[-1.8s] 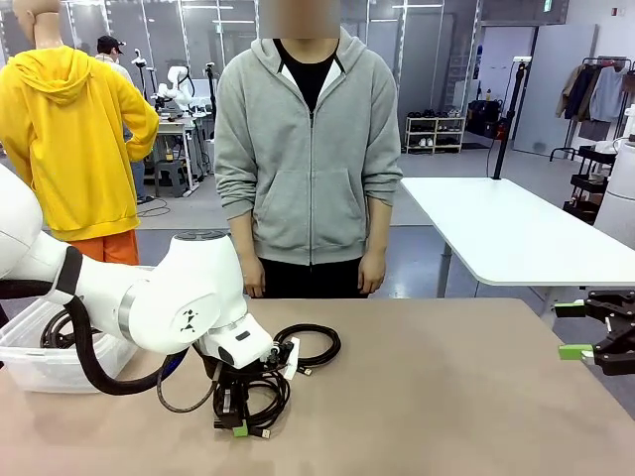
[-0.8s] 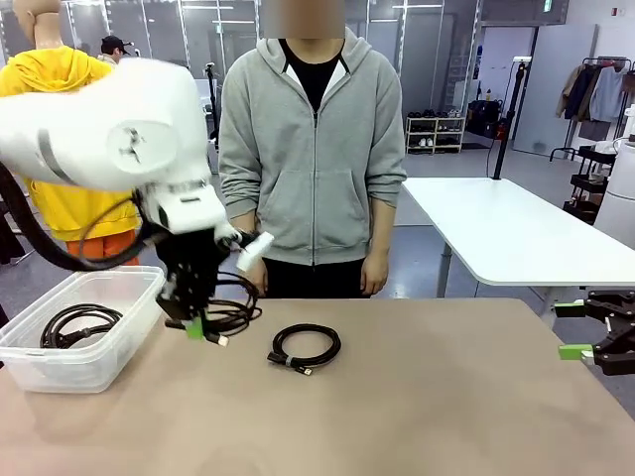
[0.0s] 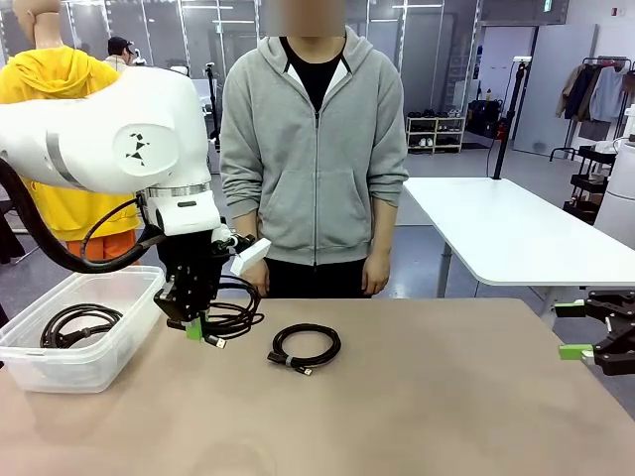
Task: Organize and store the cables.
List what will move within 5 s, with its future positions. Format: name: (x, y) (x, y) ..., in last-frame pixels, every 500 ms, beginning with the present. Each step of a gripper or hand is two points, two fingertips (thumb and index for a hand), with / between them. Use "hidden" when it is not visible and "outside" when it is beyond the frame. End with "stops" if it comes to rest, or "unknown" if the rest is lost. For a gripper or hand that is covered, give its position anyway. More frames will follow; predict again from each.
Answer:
coiled black USB cable: (220, 308) (166, 274) (126, 281) (87, 289) (73, 303) (79, 319) stops
hand on the left: (268, 290)/(263, 296) (268, 291)/(263, 297) (268, 291)/(263, 297) (268, 291)/(263, 297) (268, 291)/(263, 297) (268, 291)/(263, 297) (269, 291)/(264, 297) (263, 291)/(258, 297) (254, 292)/(249, 297) stops
hand on the right: (363, 289)/(367, 295) (362, 289)/(366, 295) (362, 289)/(366, 295) (362, 289)/(366, 295) (362, 290)/(366, 296) (362, 289)/(366, 295) (363, 288)/(367, 294) (358, 289)/(362, 295) (350, 290)/(354, 296) stops
robot's left gripper: (197, 336)/(203, 331) (138, 297)/(145, 292) (77, 284)/(82, 278) (50, 309)/(56, 304) (53, 335)/(63, 323) (55, 340)/(79, 312) (60, 337)/(82, 308) (61, 338)/(83, 308) (61, 338)/(83, 308) (61, 338)/(83, 308) (58, 289)/(69, 261)

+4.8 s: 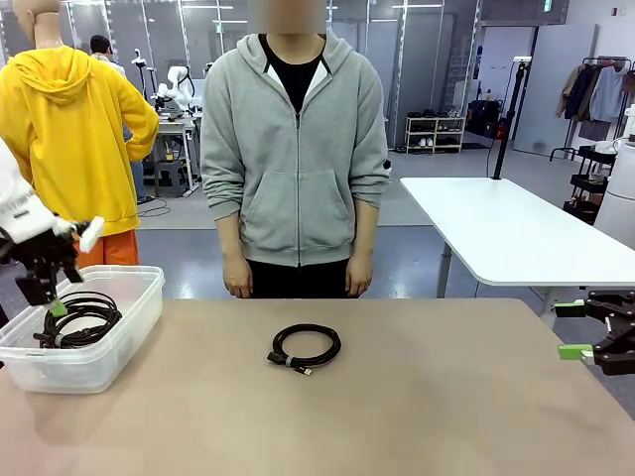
hand on the left: (251, 292)/(246, 297) (256, 292)/(251, 297) (262, 292)/(257, 297) stops
hand on the right: (346, 290)/(351, 296) (352, 290)/(357, 296) (358, 290)/(362, 296) stops
robot's left gripper: (61, 313)/(79, 283) (49, 267)/(51, 240) (26, 268)/(24, 238) (68, 283)/(78, 242) (164, 308)/(187, 269) (221, 321)/(245, 287) (263, 360)/(288, 330) (269, 363)/(293, 333) (268, 368)/(292, 338) (273, 378)/(294, 350) (281, 374)/(291, 360)

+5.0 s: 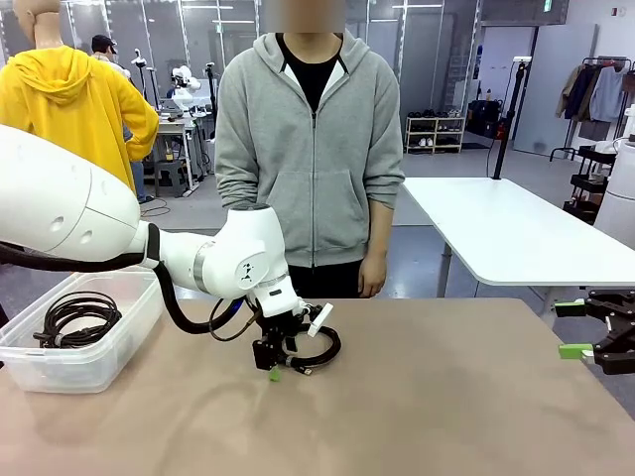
coiled black USB cable: (306, 347) (302, 342) (299, 337) (290, 324) (239, 287) (141, 281) (101, 293) (93, 306) (87, 316) stops
robot's left gripper: (281, 374)/(291, 360) (282, 371)/(287, 364) (283, 370)/(287, 365) (276, 341)/(280, 336) (219, 305)/(224, 301) (111, 298)/(118, 293) (68, 313)/(75, 308) (58, 333)/(64, 327) (58, 341)/(78, 317) (58, 334)/(83, 303) (58, 332)/(84, 300)

